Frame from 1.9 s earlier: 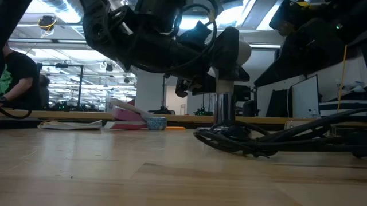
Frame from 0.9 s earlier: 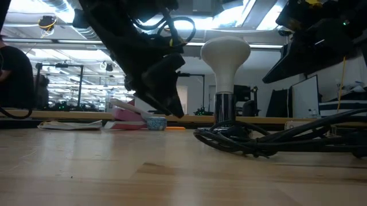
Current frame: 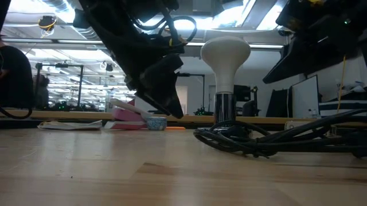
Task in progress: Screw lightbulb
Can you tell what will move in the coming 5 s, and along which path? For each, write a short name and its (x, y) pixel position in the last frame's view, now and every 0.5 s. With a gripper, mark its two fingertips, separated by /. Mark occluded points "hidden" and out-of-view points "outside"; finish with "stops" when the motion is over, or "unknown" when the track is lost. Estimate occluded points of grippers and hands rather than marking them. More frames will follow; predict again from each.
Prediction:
robot's left gripper: (169, 111)/(179, 113) (169, 96)/(179, 94) (122, 31)/(121, 18) (109, 25)/(110, 13) (67, 32)/(63, 16) (107, 55)/(113, 46) (156, 78)/(162, 64) (191, 95)/(199, 80) (194, 96)/(202, 80) (212, 87)/(218, 73) (221, 102)/(228, 89)
robot's right gripper: (268, 72)/(266, 73) (265, 66)/(262, 70) outside/(265, 26) outside/(263, 9) outside (289, 46)/(280, 51) (277, 81)/(266, 82) (278, 83)/(271, 86) (272, 83)/(269, 86) (260, 102)/(256, 101) (255, 114)/(252, 111)

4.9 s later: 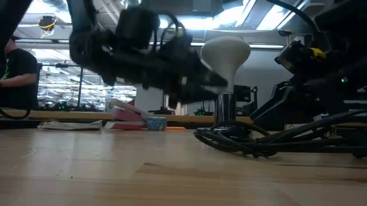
white lightbulb: (225, 62) (229, 61) (227, 61) (229, 60) (232, 60) (231, 61) (228, 64) (224, 68) stops
bundled black power cord: (281, 137) (282, 138) (286, 144) (280, 143) (269, 142) (263, 140) (258, 138) (248, 134) (243, 132) stops
robot's left gripper: (217, 93)/(224, 80) (234, 95)/(242, 80) (236, 87)/(241, 78) (236, 89)/(241, 80) (236, 89)/(241, 81) (234, 90)/(239, 83) (233, 91)/(237, 84) (225, 97)/(230, 93) stops
robot's right gripper: (255, 114)/(252, 111) (255, 115)/(252, 111) (249, 114)/(249, 110) (244, 119)/(245, 117) (254, 124)/(250, 127) (233, 106)/(231, 110) (234, 109)/(232, 110) (241, 103)/(244, 99) (234, 112)/(238, 108) (231, 119)/(236, 116) (230, 120)/(237, 121)

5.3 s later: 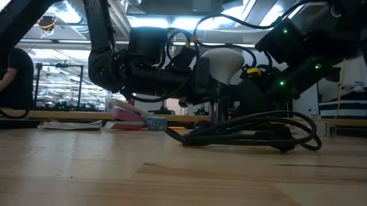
bundled black power cord: (243, 132) (233, 133) (210, 132) (202, 130) (202, 130) (201, 130) (198, 130) (197, 130) (195, 130) stops
robot's left gripper: (226, 98)/(231, 95) (226, 98)/(231, 95) (226, 97)/(231, 94) (227, 96)/(232, 93) (227, 95)/(232, 92) (226, 95)/(232, 91) (225, 95)/(231, 92) (225, 95)/(230, 92) (224, 99)/(230, 96) (224, 104)/(230, 102) (223, 107)/(228, 105)
robot's right gripper: (229, 121)/(236, 124) (227, 119)/(235, 124) (226, 112)/(234, 118) (236, 101)/(241, 100) (241, 105)/(244, 102) (231, 123)/(238, 123) (228, 122)/(233, 122) (227, 121)/(232, 121) (228, 120)/(230, 120) (225, 118)/(226, 116) (227, 119)/(228, 117)

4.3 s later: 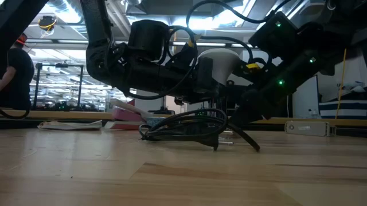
bundled black power cord: (195, 129) (194, 129) (192, 129) (192, 129) (192, 129) (192, 129) (189, 130) (186, 130) (180, 130) (174, 129) (174, 130)
robot's left gripper: (223, 102)/(229, 100) (223, 108)/(229, 105) (224, 110)/(229, 108) (225, 112)/(230, 109) (226, 107)/(231, 104) (226, 103)/(231, 100) (225, 103)/(230, 100) (224, 104)/(230, 102) stops
robot's right gripper: (226, 118)/(227, 118) (227, 119)/(227, 117) (228, 119)/(228, 117) (232, 120)/(231, 118) (247, 114)/(246, 112) (245, 129)/(245, 127) (240, 131)/(242, 130) (241, 128)/(243, 128) (241, 128)/(242, 128) (230, 112)/(231, 114) (251, 110)/(253, 109)

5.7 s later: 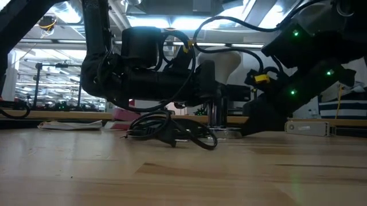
bundled black power cord: (171, 130) (168, 130) (171, 130) (171, 129) (171, 129) (171, 129) (171, 129) (171, 129) (169, 130) (165, 129) (158, 129)
robot's left gripper: (224, 106)/(230, 103) (221, 105)/(228, 104) (219, 106)/(225, 104) (220, 106)/(226, 104) (220, 106)/(227, 104) (220, 106)/(227, 103) (220, 105)/(227, 102) (221, 99)/(228, 95) (221, 99)/(228, 96) (221, 98)/(227, 96) (219, 102)/(226, 100)
robot's right gripper: (238, 127)/(239, 126) (240, 125)/(242, 125) (227, 110)/(229, 110) (254, 87)/(255, 87) (261, 76)/(260, 78) (263, 75)/(262, 78) (248, 69)/(250, 70) (249, 115)/(251, 114) (237, 129)/(239, 128) (226, 125)/(229, 125) (209, 98)/(211, 101)

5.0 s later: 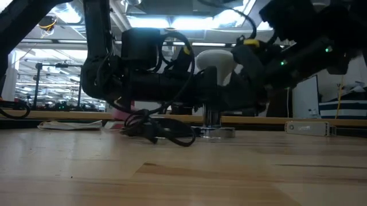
white lightbulb: (215, 70) (216, 69) (218, 66) (219, 65) (220, 63) (216, 67) (219, 63) (221, 59) (220, 57) (219, 55) (223, 54)
chrome lamp base: (212, 119) (213, 119) (216, 119) (215, 119) (214, 117) (214, 119) (218, 119) (220, 118) (220, 117) (220, 116) (215, 114)
bundled black power cord: (158, 129) (157, 129) (150, 130) (145, 131) (143, 131) (152, 130) (143, 131) (136, 132) (131, 133) (127, 133) (122, 133)
robot's left gripper: (219, 102)/(226, 100) (220, 101)/(227, 99) (224, 99)/(231, 96) (223, 98)/(230, 95) (221, 98)/(228, 95) (220, 100)/(227, 97) (228, 94)/(235, 89) (228, 93)/(235, 89) (226, 93)/(233, 89) (229, 85)/(236, 80) (229, 81)/(235, 77)
robot's right gripper: (209, 98)/(211, 101) (227, 88)/(229, 89) (234, 113)/(237, 112) (226, 124)/(229, 124) (236, 126)/(238, 127) (227, 104)/(229, 105) (233, 112)/(235, 112) (236, 120)/(238, 121) (235, 109)/(237, 111) (236, 113)/(239, 113) (231, 125)/(234, 126)

